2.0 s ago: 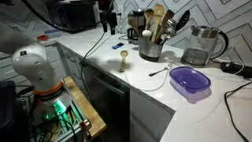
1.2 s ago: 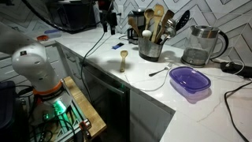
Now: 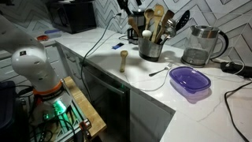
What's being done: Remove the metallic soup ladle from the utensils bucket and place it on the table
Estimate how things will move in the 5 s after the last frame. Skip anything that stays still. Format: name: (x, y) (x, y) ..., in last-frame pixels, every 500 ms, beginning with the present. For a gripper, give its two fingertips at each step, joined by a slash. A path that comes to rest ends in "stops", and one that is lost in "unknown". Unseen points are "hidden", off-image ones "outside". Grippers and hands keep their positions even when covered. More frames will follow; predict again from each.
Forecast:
metal soup ladle: (167, 29) (167, 29) (167, 29) (167, 29) (167, 29) (167, 29) (167, 29) (167, 29) (168, 29) (169, 29) (170, 24)
light wooden spatula with hole: (156, 25) (156, 25) (156, 25) (156, 25) (156, 25) (156, 25) (156, 25) (155, 25) (154, 25) (154, 25) (151, 25)
gripper: (141, 4)/(131, 14) outside/(151, 10) (171, 6)/(161, 15) (175, 12)/(166, 19) (176, 14)/(169, 20) (176, 15)/(169, 20) (174, 16)/(168, 20) (176, 17)/(170, 20) (175, 20)/(170, 22) (172, 20)/(171, 20) (173, 14)/(173, 15)

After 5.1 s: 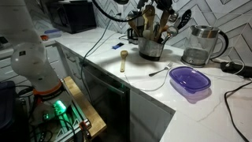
metal soup ladle: (170, 23) (171, 14) (171, 7) (168, 1) (166, 0) (163, 0) (156, 0) (144, 1) (142, 6) (138, 18) (136, 33)
light wooden spatula with hole: (151, 25) (143, 27) (142, 28) (142, 28) (142, 28) (141, 29) (140, 29) (139, 29) (139, 31) stops
gripper: (173, 13)/(173, 13) (175, 3)/(175, 3) outside outside outside outside outside outside (141, 0)/(141, 0) (137, 17)/(137, 17) (133, 36)/(133, 36)

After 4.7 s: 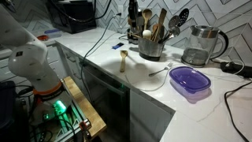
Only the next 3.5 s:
metal soup ladle: (136, 25) (135, 40) (135, 47) (135, 53) (135, 59) stops
gripper: (134, 28)/(134, 27) (133, 42)/(133, 42) (133, 53)/(133, 53) (133, 59)/(133, 59) (133, 62)/(133, 62) (133, 63)/(134, 62) (131, 59)/(135, 54) (127, 38)/(128, 35)

